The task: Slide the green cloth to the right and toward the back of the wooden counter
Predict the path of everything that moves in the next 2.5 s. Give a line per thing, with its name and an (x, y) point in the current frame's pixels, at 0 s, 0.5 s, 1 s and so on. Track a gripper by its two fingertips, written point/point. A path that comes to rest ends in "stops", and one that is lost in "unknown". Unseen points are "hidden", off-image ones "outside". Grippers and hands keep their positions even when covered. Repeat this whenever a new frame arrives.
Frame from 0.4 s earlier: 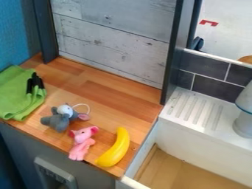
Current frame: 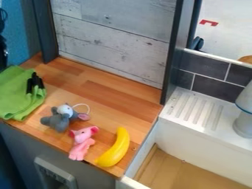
green cloth: (17, 93) (17, 93) (17, 94) (21, 88) (34, 79) (35, 79)
black pronged utensil: (35, 84) (35, 84) (36, 83) (42, 79) (56, 70) (58, 69)
black robot gripper: outside (4, 92)/(0, 85) (6, 101)/(0, 94) (14, 98)/(1, 91) (31, 86)/(16, 80) (34, 85)/(17, 79)

